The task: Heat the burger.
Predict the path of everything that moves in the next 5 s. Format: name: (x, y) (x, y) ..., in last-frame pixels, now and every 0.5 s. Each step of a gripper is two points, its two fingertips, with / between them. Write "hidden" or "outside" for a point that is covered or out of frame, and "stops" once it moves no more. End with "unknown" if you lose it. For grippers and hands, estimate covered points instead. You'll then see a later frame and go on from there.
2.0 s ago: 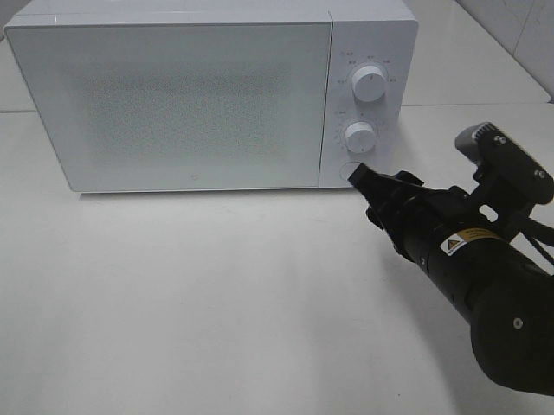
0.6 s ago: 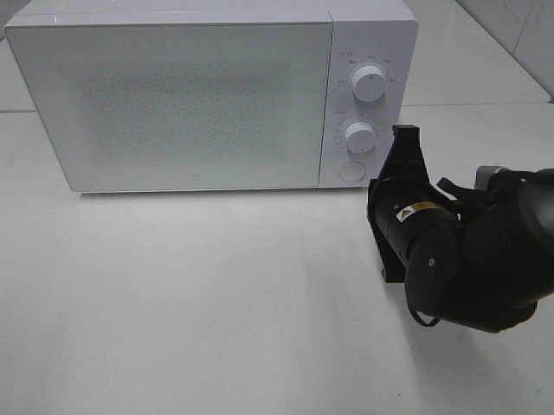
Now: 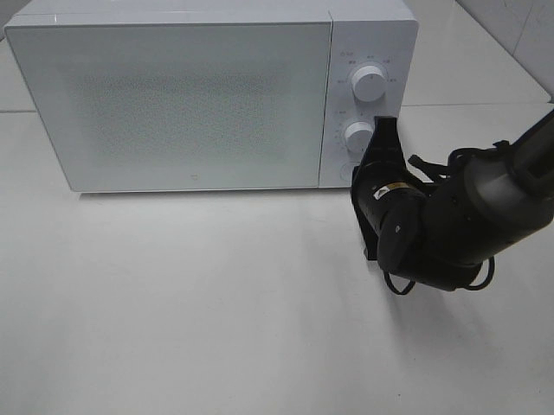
white microwave door: (177, 107) (177, 107) (177, 107) (177, 107) (167, 130) (143, 157) (113, 178) (83, 198) (71, 206) stops
right gripper: (360, 173)/(365, 173) (353, 169)/(358, 169) (351, 171)/(356, 171) (349, 171)/(354, 171) (348, 172)/(353, 172) (342, 178)/(347, 179) (333, 188)/(338, 190) (324, 197)/(329, 200) (342, 212)/(347, 213) (379, 230)/(383, 227) (415, 249)/(419, 242)

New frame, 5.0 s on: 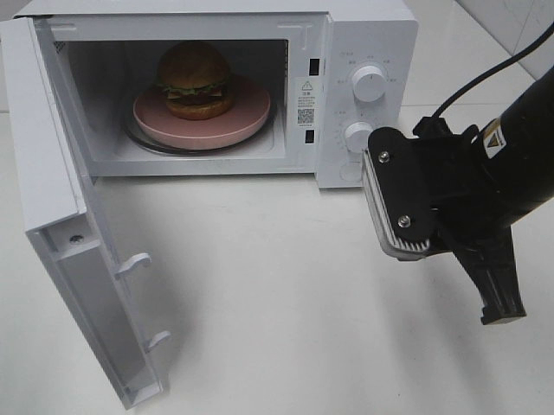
pink plate: (202, 112) (202, 112) (202, 112) (202, 112) (202, 112) (202, 112) (202, 112) (202, 112) (202, 113) (202, 122) (203, 131)
burger: (195, 80) (195, 80) (195, 80) (195, 80) (195, 80) (195, 80) (195, 80) (195, 80) (195, 82) (198, 88) (201, 95)
right gripper: (415, 249)/(419, 242) (400, 240)/(405, 216) (351, 227)/(356, 181) (296, 205)/(298, 154) (260, 190)/(261, 143) (233, 183)/(233, 140) (210, 175)/(211, 136) (213, 163)/(213, 132) (215, 148)/(215, 139) (216, 159)/(216, 150) (216, 171)/(216, 162)

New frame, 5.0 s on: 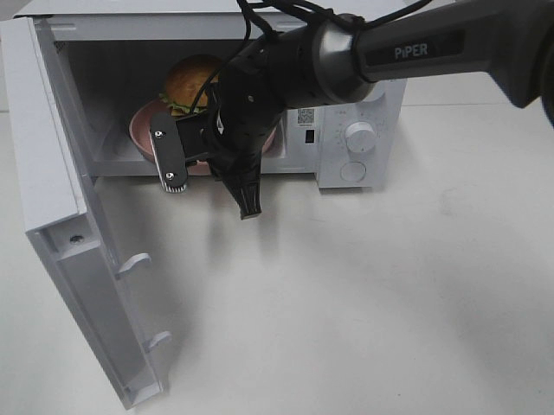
pink plate: (203, 131) (215, 146) (234, 151) (281, 156) (356, 176) (425, 195) (507, 211) (552, 204) (552, 203) hidden hidden
burger: (201, 95) (212, 107) (232, 105) (279, 101) (347, 116) (414, 128) (494, 144) (552, 145) hidden hidden hidden
right gripper: (216, 171)/(216, 162) (241, 191)/(241, 181) (280, 202)/(280, 192) (338, 219)/(338, 208) (395, 248)/(394, 238) (473, 282)/(464, 264) (546, 312)/(538, 290) outside outside outside outside

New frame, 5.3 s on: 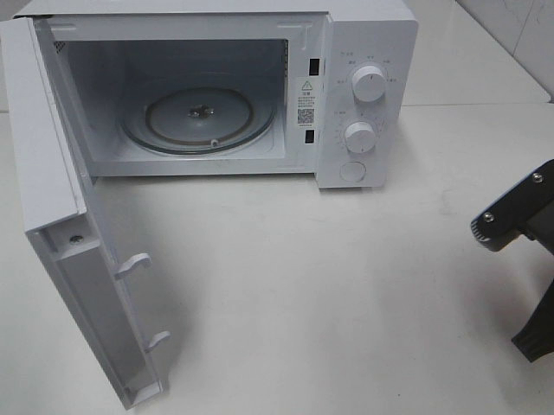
right gripper: (552, 303)/(552, 290) (552, 307)/(552, 294) (552, 307)/(552, 295) (548, 306)/(552, 293) (527, 300)/(551, 283) (530, 283)/(552, 276) (546, 289)/(552, 285) outside outside outside outside

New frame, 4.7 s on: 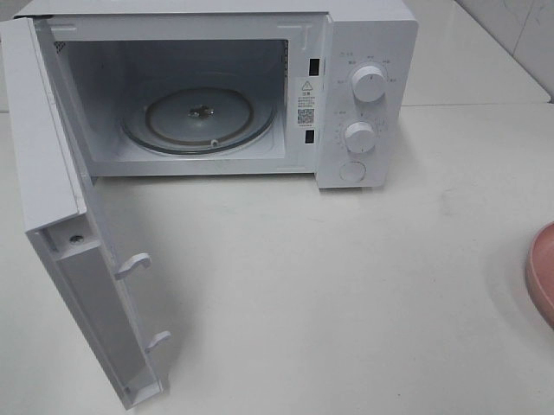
white microwave door: (71, 206) (71, 206) (71, 206) (71, 206) (71, 206) (71, 206) (71, 206) (90, 192) (169, 135) (176, 114) (177, 109)
left gripper: outside outside outside outside outside outside outside (41, 141)/(44, 150) (146, 118)/(149, 126) (228, 90)/(233, 96) (279, 86)/(285, 91)

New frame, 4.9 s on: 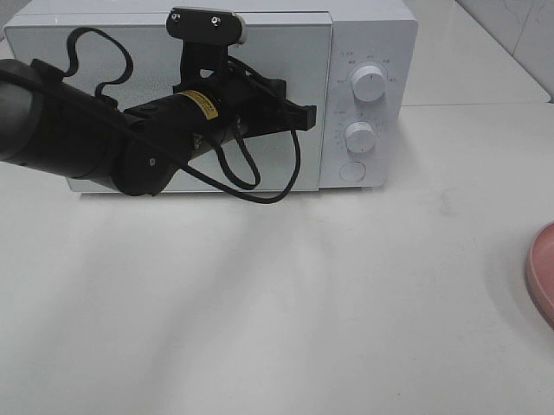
left gripper: (279, 85)/(284, 90) (283, 89)/(288, 93) (286, 92)/(291, 96) (286, 92)/(291, 96) (286, 91)/(291, 96) (289, 90)/(295, 94) (287, 100)/(294, 105) (284, 113)/(293, 118) (208, 111)/(219, 116) (64, 128)/(68, 133) outside

